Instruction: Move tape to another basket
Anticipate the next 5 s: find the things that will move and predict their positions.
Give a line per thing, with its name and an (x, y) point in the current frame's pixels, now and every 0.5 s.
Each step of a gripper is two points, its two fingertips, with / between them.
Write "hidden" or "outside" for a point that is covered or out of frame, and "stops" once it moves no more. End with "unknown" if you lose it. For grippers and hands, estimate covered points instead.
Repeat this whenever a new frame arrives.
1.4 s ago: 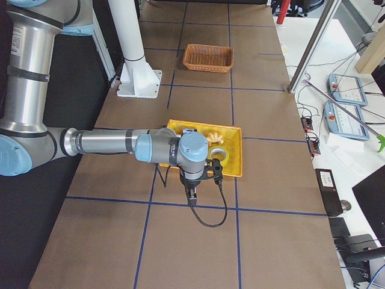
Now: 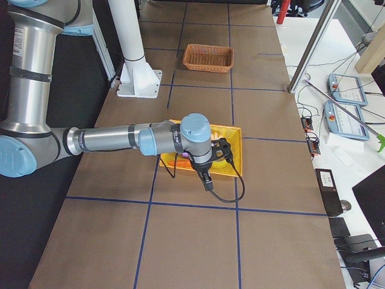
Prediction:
robot's right gripper: (207, 162)/(215, 181) (226, 150)/(236, 166) (223, 148)/(232, 163) (221, 150)/(230, 165) (224, 153)/(232, 168) (222, 154)/(230, 168) (220, 156)/(227, 168) (220, 163)/(222, 167) (222, 160)/(223, 163) (227, 148)/(228, 152) (232, 132)/(232, 136)

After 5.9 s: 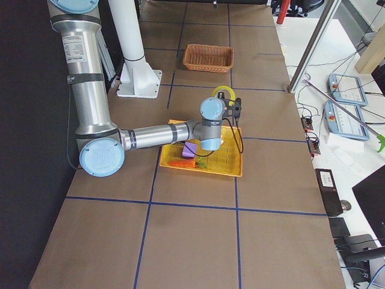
yellow tape roll: (224, 97) (213, 79) (202, 62) (191, 48) (182, 40) (178, 35) (176, 32) (174, 28) (174, 27) (174, 25) (173, 23)
robot's left gripper: (217, 10)/(216, 9) (211, 14)/(213, 10) (202, 17)/(202, 9) (192, 19)/(193, 5) (183, 17)/(185, 1) (181, 21)/(183, 4) (179, 22)/(181, 6) (178, 23)/(180, 6) stops
robot's right gripper: (223, 104)/(223, 108) (213, 85)/(213, 88) (203, 70)/(203, 74) (194, 57)/(194, 60) (184, 48)/(185, 51) (178, 39)/(179, 42) (177, 37)/(177, 40) (176, 35)/(176, 38) (176, 33)/(176, 36) (175, 32)/(175, 35) (175, 30)/(175, 33)

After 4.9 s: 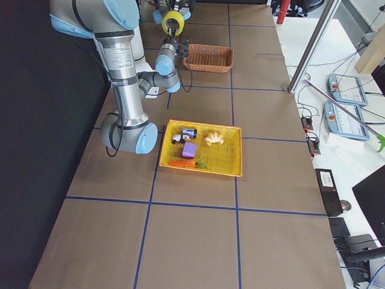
yellow tape roll: (173, 23) (173, 23) (173, 22) (173, 22) (173, 22) (173, 20) (173, 19) (181, 19) (190, 23) (197, 32) (199, 39)
robot's left gripper: (175, 23)/(178, 6) (174, 24)/(177, 7) (174, 24)/(176, 7) (174, 21)/(175, 12) (174, 19)/(175, 15) (174, 18)/(175, 15) (174, 16)/(175, 12) (182, 14)/(182, 11) (192, 21)/(193, 18) (200, 34)/(200, 31) (202, 47)/(202, 46)
robot's right gripper: (175, 30)/(175, 33) (175, 29)/(175, 33) (175, 29)/(175, 32) (175, 29)/(175, 33) (175, 27)/(175, 31) (174, 21)/(175, 37) (174, 23)/(176, 39) (174, 26)/(176, 41) (181, 37)/(182, 53) (201, 54)/(200, 71) (211, 70)/(210, 86)

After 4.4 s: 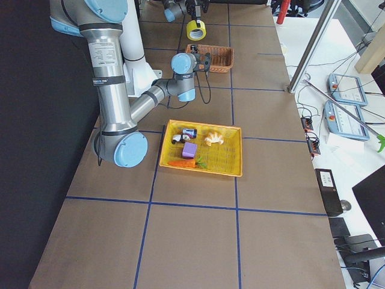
yellow tape roll: (196, 30) (198, 37) (200, 44) (202, 50) (204, 54) (205, 57) stops
robot's left gripper: (198, 30)/(199, 28) (201, 44)/(202, 43) (202, 52)/(203, 52) (203, 55)/(203, 56) (206, 60)/(205, 62) (206, 56)/(205, 61) (213, 35)/(209, 42) (222, 10)/(217, 16) outside outside outside
robot's right gripper: (197, 50)/(196, 67) (210, 66)/(208, 82) (211, 81)/(211, 96) (211, 94)/(214, 108) (211, 94)/(215, 109) (211, 95)/(215, 109) (212, 107)/(217, 122) (209, 142)/(217, 159) (197, 175)/(203, 195) (191, 183)/(194, 204) (191, 183)/(194, 204)

